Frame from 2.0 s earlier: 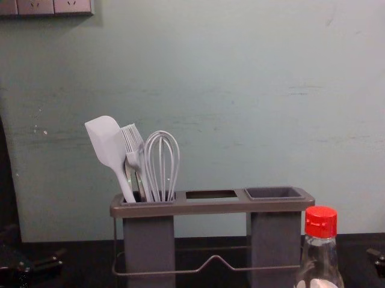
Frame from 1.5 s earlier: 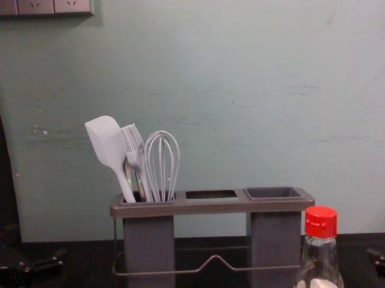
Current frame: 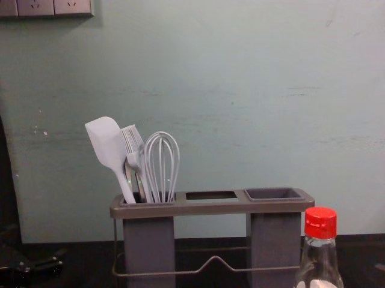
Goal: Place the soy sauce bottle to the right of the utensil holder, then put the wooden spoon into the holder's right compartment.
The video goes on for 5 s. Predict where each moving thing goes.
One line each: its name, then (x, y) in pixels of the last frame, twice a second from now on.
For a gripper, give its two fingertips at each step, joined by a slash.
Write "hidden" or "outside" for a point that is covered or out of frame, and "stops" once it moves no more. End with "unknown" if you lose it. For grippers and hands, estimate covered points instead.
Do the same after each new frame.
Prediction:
soy sauce bottle with red cap: (319, 256) (319, 256) (319, 256) (319, 256) (325, 255) (366, 243) (375, 240) (361, 240) (347, 240) (337, 240) (335, 242)
robot's right gripper: (383, 276)/outside (341, 261)/(383, 231) (299, 241)/(341, 212) (281, 233)/(316, 215) (298, 227)/(315, 219) (340, 204)/(357, 196) (360, 193)/(376, 186) (351, 189)/(364, 182) (326, 193)/(340, 186) (317, 193)/(331, 187) (316, 195)/(330, 190)

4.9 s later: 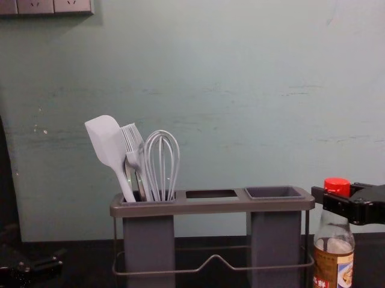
robot's right gripper: (316, 194)/(329, 189) (314, 194)/(341, 183) (323, 182)/(360, 168) (336, 183)/(372, 162) (321, 243)/(349, 207) outside/(308, 278) outside outside outside outside outside

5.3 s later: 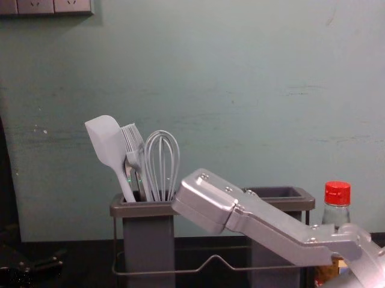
wooden spoon: hidden hidden hidden hidden (215, 274) (254, 244) (291, 204) (309, 168) (320, 134) (304, 115) (289, 99)
robot's right gripper: outside outside outside outside outside (207, 251)/(238, 222) (237, 166)/(271, 153) (272, 113)/(308, 109) (279, 77)/(316, 79) (268, 60)/(305, 65) (255, 43)/(292, 49)

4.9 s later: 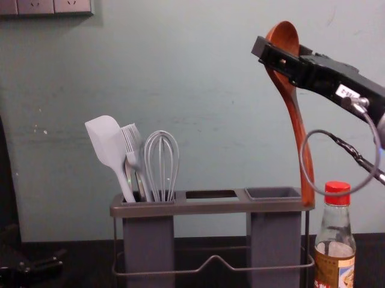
wooden spoon: (291, 101) (279, 90) (263, 106) (258, 127) (259, 143) (260, 158) (260, 173) (258, 198) stops
robot's right gripper: (258, 47)/(295, 52) (247, 37)/(284, 44) (233, 53)/(268, 59) (229, 73)/(264, 78) (226, 93)/(261, 97) (228, 110)/(263, 112) (229, 122)/(264, 123) (234, 122)/(276, 125) (236, 117)/(278, 120) (259, 104)/(303, 106) (310, 125)/(355, 123)

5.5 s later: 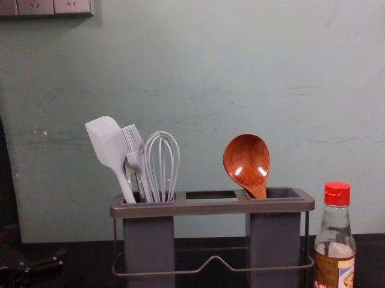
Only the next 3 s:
robot's right gripper: outside outside (360, 214)/outside (343, 217)/outside stops

